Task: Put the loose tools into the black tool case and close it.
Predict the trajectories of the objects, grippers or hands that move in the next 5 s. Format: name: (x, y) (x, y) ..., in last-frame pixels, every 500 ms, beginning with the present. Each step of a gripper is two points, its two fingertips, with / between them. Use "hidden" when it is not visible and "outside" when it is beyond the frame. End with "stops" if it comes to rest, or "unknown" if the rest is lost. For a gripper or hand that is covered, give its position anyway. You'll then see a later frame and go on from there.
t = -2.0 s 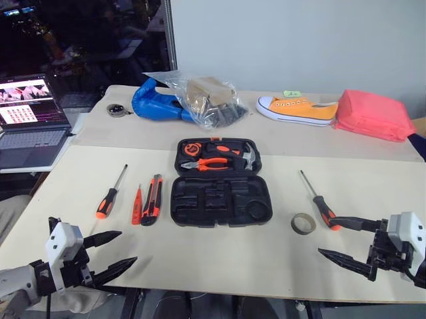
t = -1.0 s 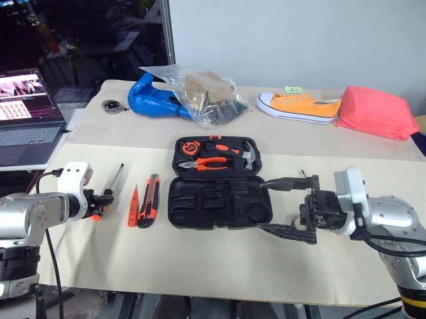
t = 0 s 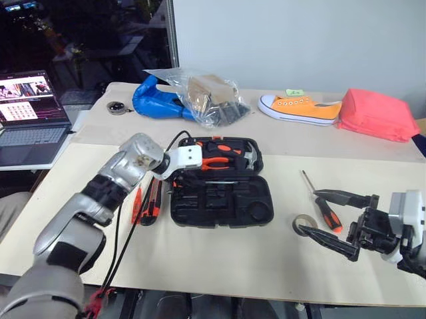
black and orange screwdriver: (324, 207) (324, 207) (324, 207) (324, 207) (324, 207) (324, 207) (330, 209) (316, 203) (278, 197) (241, 191) (242, 192)
left gripper: (202, 178)/(204, 185) (204, 177)/(206, 184) (209, 177)/(211, 181) (212, 178)/(215, 185) (213, 178)/(218, 190) (214, 179)/(222, 195) (215, 189)/(222, 220) (202, 189)/(211, 224) (175, 196)/(187, 228) (147, 202)/(162, 233) (148, 202)/(164, 232)
right gripper: (313, 192)/(298, 226) (311, 194)/(295, 228) (308, 192)/(292, 225) (317, 191)/(299, 221) (333, 192)/(310, 216) (349, 193)/(322, 211) (335, 202)/(325, 211) (313, 199)/(310, 204) (277, 193)/(274, 199) (240, 186)/(238, 193) (238, 183)/(236, 188)

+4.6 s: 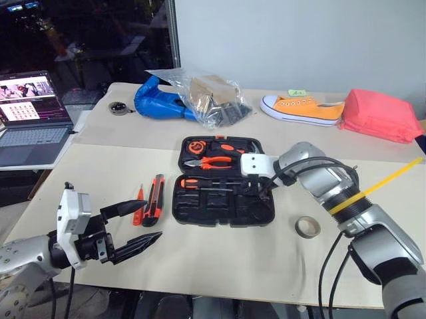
orange voltage tester pen: (137, 207) (137, 207) (137, 207) (137, 207) (137, 207) (137, 207) (135, 205) (163, 189) (187, 183) (195, 189) (203, 196)
left gripper: (147, 202)/(162, 233) (149, 202)/(164, 232) (147, 202)/(164, 230) (134, 197)/(153, 220) (126, 201)/(137, 208) (137, 202)/(137, 209) (139, 203)/(138, 211) (160, 188)/(162, 197) (180, 181)/(184, 190) (189, 186)/(192, 195) (198, 192)/(201, 201)
right gripper: (240, 186)/(238, 193) (237, 182)/(236, 187) (235, 178)/(234, 182) (234, 175)/(234, 180) (246, 171)/(243, 197) (248, 173)/(244, 209) (248, 173)/(243, 210) (255, 178)/(251, 215) (266, 183)/(262, 220) (279, 186)/(272, 223) (291, 188)/(282, 226)

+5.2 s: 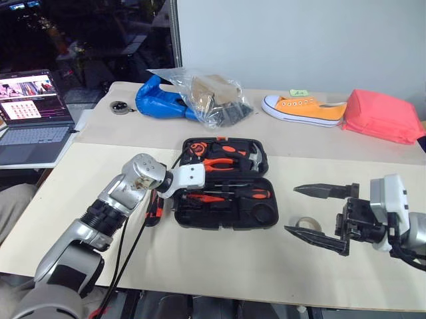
orange and black utility knife: (152, 201) hidden hidden hidden (152, 201) (167, 202) (191, 202) (216, 202) (214, 207) (213, 213) (212, 215)
left gripper: (198, 191)/(202, 205) (195, 195)/(197, 204) (192, 199)/(193, 203) (188, 188)/(196, 197) (183, 173)/(201, 190) (170, 169)/(188, 184) (189, 182)/(200, 198) (208, 195)/(212, 213) (208, 200)/(212, 211) (207, 203)/(210, 209) (209, 210)/(211, 213)
right gripper: (293, 189)/(284, 227) (292, 188)/(283, 226) (290, 188)/(282, 225) (286, 196)/(277, 227) (281, 205)/(270, 230) (280, 190)/(268, 219) (290, 192)/(281, 226) (300, 194)/(294, 232) (301, 196)/(293, 235) (298, 197)/(291, 236) (298, 198)/(291, 237)

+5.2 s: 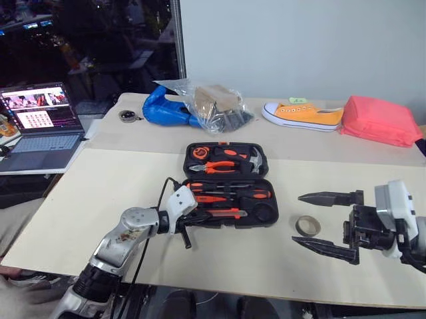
black and orange screwdriver: (204, 185) (204, 185) (204, 185) (204, 185) (204, 186) (204, 186) (204, 187) (203, 187) (202, 188) (197, 190) (198, 201)
black and orange screwdriver: (242, 193) (242, 193) (242, 193) (242, 193) (242, 194) (243, 194) (243, 195) (242, 195) (241, 196) (234, 201) (236, 216)
orange voltage tester pen: (203, 199) (203, 199) (203, 199) (203, 199) (203, 200) (202, 200) (202, 201) (200, 201) (199, 201) (192, 204) (191, 216)
orange and black utility knife: (212, 215) (212, 215) (212, 215) (212, 215) (212, 216) (212, 216) (211, 217) (210, 217) (208, 218) (199, 222) (196, 235)
roll of tape: (306, 226) (306, 226) (291, 217) (272, 207) (264, 206) (263, 210) (263, 214) (262, 216) (260, 218) (252, 226) (250, 243)
black tool case: (225, 185) (225, 185) (225, 185) (225, 185) (225, 186) (225, 186) (225, 187) (223, 186) (222, 185) (217, 180) (216, 213)
left gripper: (210, 213)/(212, 217) (203, 201)/(205, 219) (203, 201)/(210, 229) (202, 202)/(210, 232) (199, 196)/(207, 223) (198, 180)/(203, 197) (197, 164)/(200, 171) (190, 156)/(191, 160) (183, 155)/(184, 160) (171, 152)/(172, 156) (157, 184)/(160, 194)
right gripper: (298, 198)/(292, 238) (315, 225)/(304, 253) (292, 219)/(284, 233) (269, 210)/(264, 218) (260, 201)/(256, 206) (260, 182)/(257, 187) (260, 163)/(259, 167) (257, 155)/(257, 159) (259, 154)/(259, 158) (270, 158)/(270, 162) (284, 206)/(282, 211)

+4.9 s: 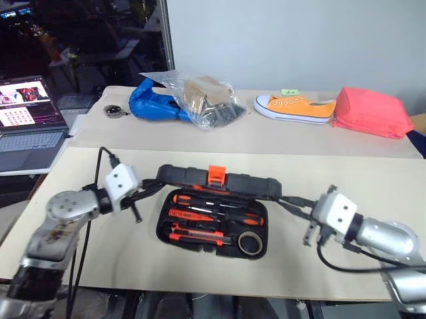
black tool case: (216, 211) (214, 223) (209, 207) (204, 192) (202, 188) stops
left gripper: (162, 181)/(164, 185) (134, 198)/(141, 233) (158, 213)/(163, 255) (180, 203)/(190, 235) (185, 202)/(194, 230) stops
right gripper: (280, 197)/(278, 202) (300, 242)/(298, 249) (264, 223)/(262, 227) (261, 193)/(256, 197) (243, 202)/(225, 215) (230, 209)/(215, 217) (227, 209)/(216, 217) (228, 209)/(218, 217) (228, 208)/(218, 217) (226, 209)/(216, 216) (230, 208)/(219, 216)

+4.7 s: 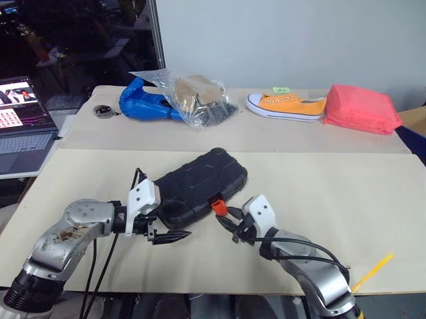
black tool case: (200, 188) (200, 188) (200, 188) (199, 188) (198, 188) (197, 188) (194, 189) (189, 189) (194, 188) stops
left gripper: (184, 203)/(192, 233) (185, 203)/(193, 232) (186, 203)/(194, 232) (187, 204)/(194, 232) (187, 204)/(194, 232) (187, 204)/(194, 233) (187, 205)/(194, 233) (186, 206)/(194, 233) (186, 202)/(196, 228) (185, 199)/(196, 225) (185, 199)/(196, 224)
right gripper: (226, 209)/(216, 216) (233, 207)/(221, 216) (240, 206)/(227, 217) (230, 204)/(224, 209) (223, 197)/(220, 202) (213, 193)/(211, 197) (209, 193)/(207, 196) (204, 191)/(202, 195) (218, 197)/(215, 200) (218, 205)/(216, 208) (216, 207)/(214, 211)

